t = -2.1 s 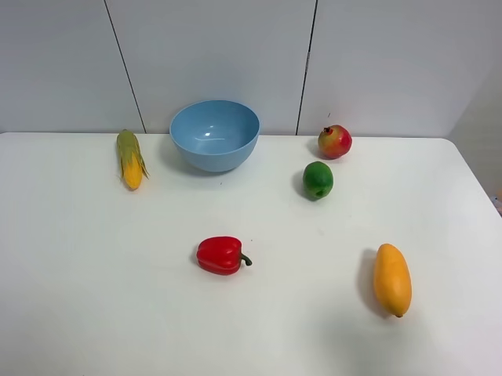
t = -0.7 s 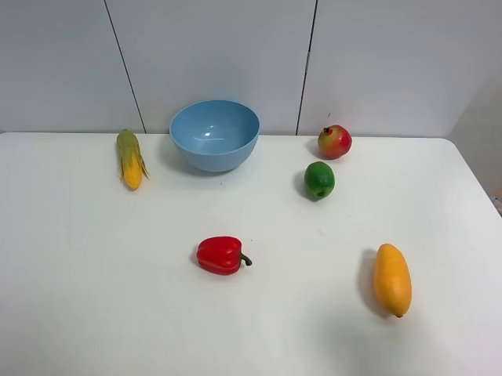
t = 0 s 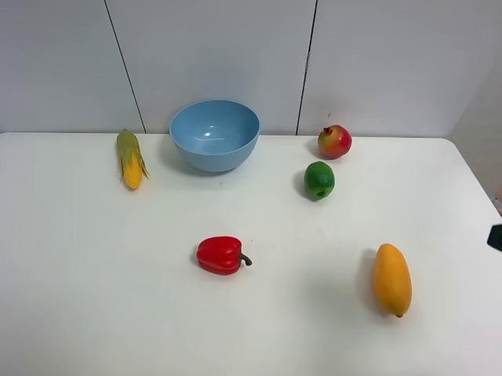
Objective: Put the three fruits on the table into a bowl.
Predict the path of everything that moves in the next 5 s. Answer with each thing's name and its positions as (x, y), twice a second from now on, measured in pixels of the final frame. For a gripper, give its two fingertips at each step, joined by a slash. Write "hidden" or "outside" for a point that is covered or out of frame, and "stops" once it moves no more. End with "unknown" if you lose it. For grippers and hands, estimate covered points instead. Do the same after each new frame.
orange mango: (392, 280) (392, 280) (392, 280) (392, 280) (392, 280) (386, 266) (370, 225) (294, 141) (234, 90) (222, 118) (210, 144)
black robot gripper: (488, 243)/(500, 260) (428, 256)/(500, 268) (387, 260)/(460, 273) (375, 272)/(446, 283) (367, 282)/(429, 290) (362, 269)/(411, 273) (347, 230)/(388, 228) (280, 155)/(303, 141) (227, 104)/(241, 82) (212, 109)/(241, 91) (204, 114)/(247, 98)

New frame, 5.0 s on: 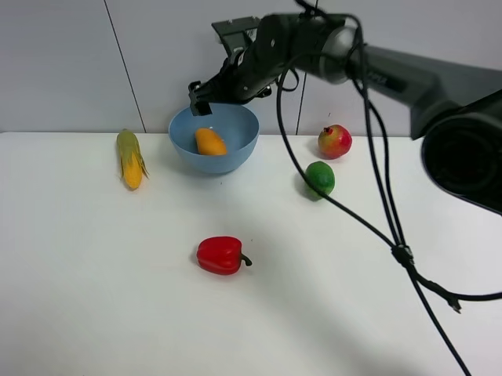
red pomegranate: (335, 142) (335, 142) (335, 142) (335, 142) (335, 142) (335, 142) (335, 142) (335, 142) (335, 142) (334, 143) (299, 95)
black robot gripper: (199, 114)/(241, 99) (257, 112)/(311, 97) (307, 123)/(362, 114) (327, 141)/(379, 135) (327, 140)/(374, 135) (328, 144)/(369, 140) (334, 139)/(370, 134) (328, 136)/(363, 133) (319, 142)/(352, 139) (316, 146)/(348, 145) (276, 98)/(313, 95)

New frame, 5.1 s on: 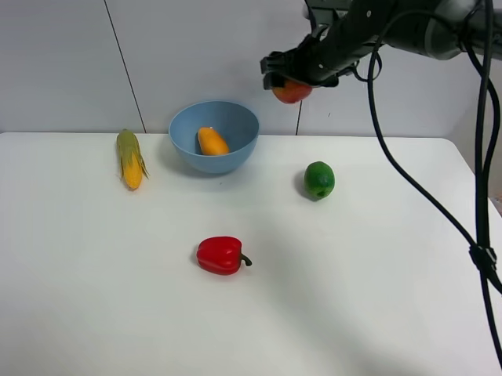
orange mango: (213, 143) (208, 145) (203, 146) stops
red pomegranate: (292, 85) (266, 111) (240, 136) (232, 144) stops
green lime: (319, 180) (319, 180) (319, 180) (319, 180) (319, 180) (319, 180) (319, 180) (319, 180) (319, 180) (319, 180) (313, 166)
black robot gripper: (268, 89)/(307, 85) (239, 107)/(278, 99) (209, 126)/(249, 113) (206, 121)/(252, 107) (229, 115)/(282, 108) (278, 152)/(335, 152) (302, 167)/(358, 172) (303, 171)/(355, 178) (296, 179)/(345, 185) (290, 182)/(337, 189) (293, 173)/(328, 175)

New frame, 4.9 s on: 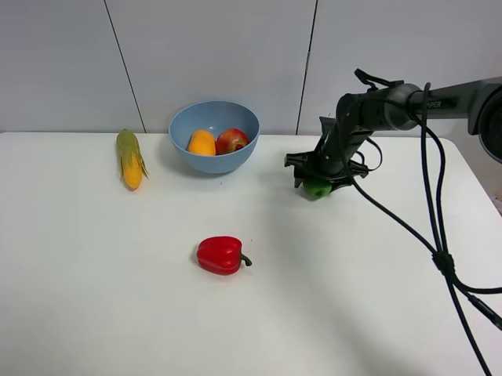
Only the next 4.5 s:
green lime: (317, 180) (303, 119) (241, 89) (218, 117) (220, 122) stops
black robot gripper: (296, 187)/(331, 190) (282, 129)/(320, 126) (221, 99)/(256, 90) (202, 132)/(234, 119) (204, 126)/(246, 111) (251, 98)/(300, 85) (421, 110)/(444, 109) outside outside outside

